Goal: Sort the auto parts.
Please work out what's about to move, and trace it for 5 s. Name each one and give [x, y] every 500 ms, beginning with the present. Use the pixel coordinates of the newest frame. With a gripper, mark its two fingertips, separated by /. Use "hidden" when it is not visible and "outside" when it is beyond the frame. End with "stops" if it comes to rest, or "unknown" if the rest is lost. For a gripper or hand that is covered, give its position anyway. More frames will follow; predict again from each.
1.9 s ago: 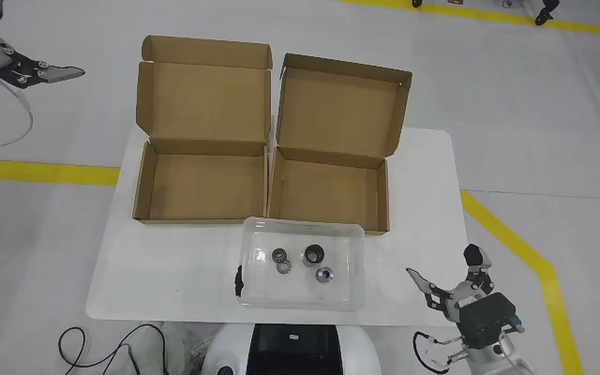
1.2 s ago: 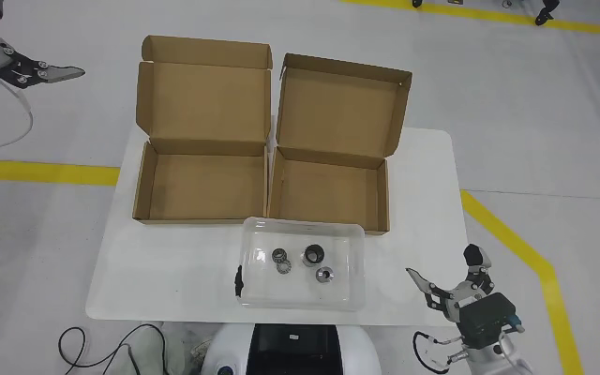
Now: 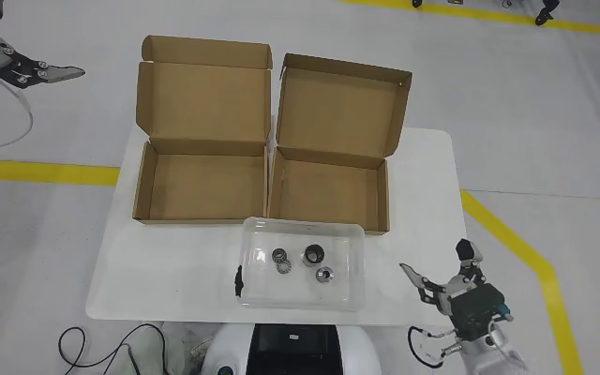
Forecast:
robot's right gripper: [400, 267]/[465, 238] [361, 258]/[416, 221] [347, 261]/[395, 220] [344, 262]/[391, 219] [317, 284]/[339, 225] [301, 288]/[312, 231] [303, 287]/[316, 235] [306, 284]/[320, 235] [306, 277]/[318, 236] [307, 265]/[312, 249] [300, 261]/[305, 244]

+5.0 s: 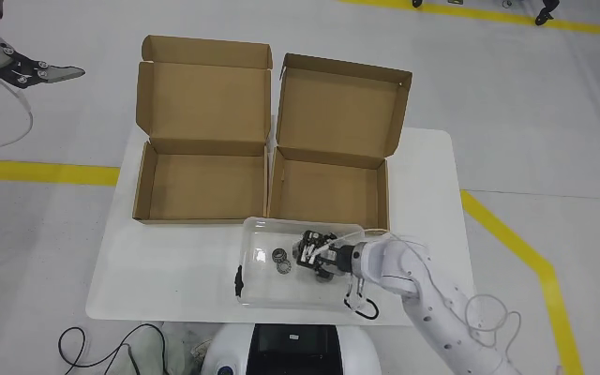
large ribbed metal sleeve: [304, 250] [296, 233] [289, 216] [300, 184] [308, 170] [300, 176] [300, 181] [308, 180] [309, 181] [302, 186] [296, 190]
robot's right gripper: [300, 261]/[305, 244] [286, 250]/[291, 230] [282, 229]/[289, 207] [292, 199]/[301, 175] [301, 187]/[310, 160] [292, 193]/[302, 165] [291, 195]/[301, 171] [302, 190]/[311, 171] [304, 190]/[312, 174] [294, 194]/[301, 180] [289, 197]/[296, 184]

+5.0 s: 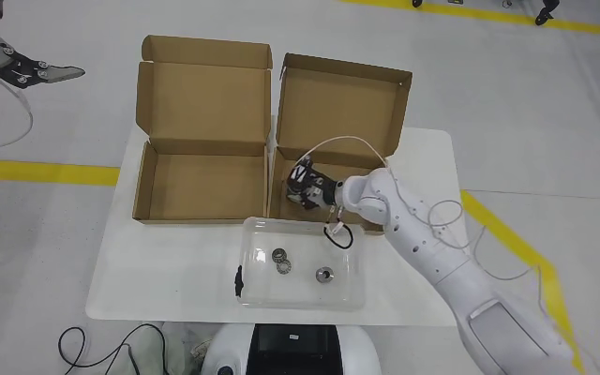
small silver metal cylinder: [324, 275] [324, 275] [324, 275] hidden hidden hidden hidden hidden hidden [310, 251] [284, 216]
robot's right gripper: [289, 197]/[296, 184] [285, 207]/[301, 178] [283, 209]/[307, 163] [288, 241]/[304, 181] [304, 283]/[307, 224] [314, 291]/[317, 245] [317, 297]/[321, 251] [320, 298]/[325, 257] [320, 277]/[321, 270] [306, 258]/[308, 251] [279, 224]/[280, 216]

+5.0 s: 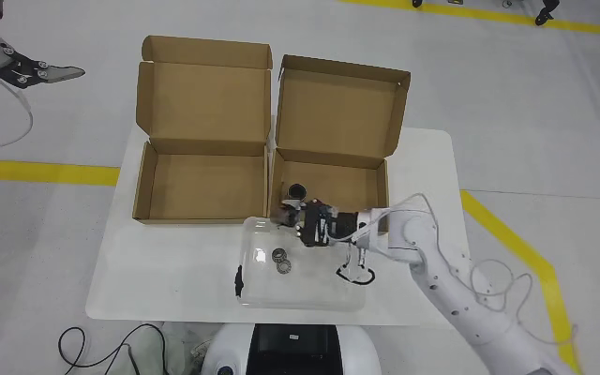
small silver metal cylinder: [284, 216] [282, 187] [279, 159] [286, 154] [300, 162] [313, 171] [321, 176] [321, 182] [322, 185] [323, 188] [324, 191]
robot's right gripper: [279, 224]/[280, 216] [269, 183]/[271, 174] [274, 159]/[277, 147] [276, 161]/[280, 149] [289, 175]/[292, 165] [306, 177]/[309, 169] [315, 182]/[319, 176] [315, 186]/[318, 181] [318, 195]/[322, 190] [320, 193]/[324, 189] [313, 199]/[325, 182]

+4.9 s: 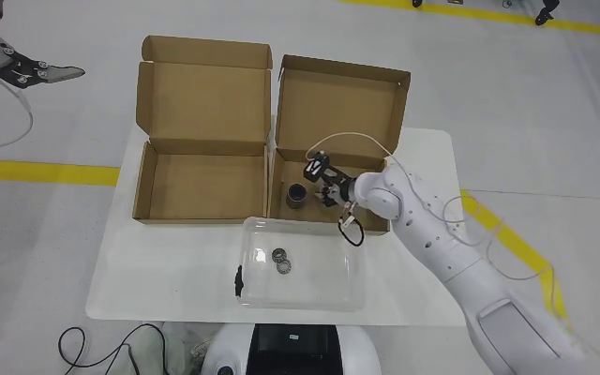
robot's right gripper: [314, 198]/[324, 184] [311, 191]/[328, 169] [291, 210]/[306, 176] [274, 249]/[285, 206] [274, 269]/[288, 205] [274, 277]/[284, 213] [267, 284]/[270, 231] [268, 281]/[272, 243] [268, 279]/[274, 243] [273, 268]/[279, 245] [275, 257]/[276, 253]

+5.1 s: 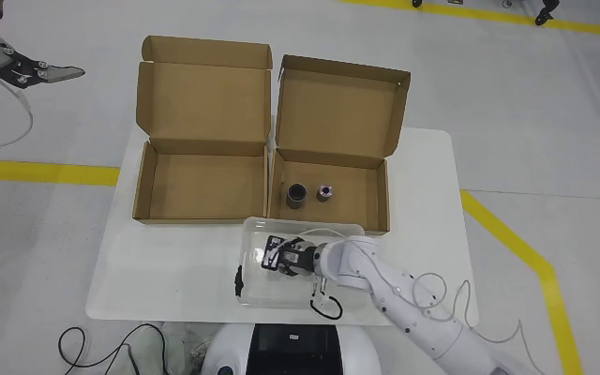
dark metal roller bearing: hidden [273, 251] [275, 244] [268, 231] [257, 214] [253, 196] [248, 180] [248, 179] [245, 186] [238, 194] hidden
robot's right gripper: [274, 257]/[275, 252] [270, 256]/[271, 252] [271, 250]/[273, 245] [267, 238]/[268, 233] [256, 222]/[257, 216] [250, 205]/[251, 199] [245, 191]/[247, 184] [244, 186]/[246, 178] [247, 204]/[248, 198] [239, 207]/[241, 202] [226, 198]/[227, 193]

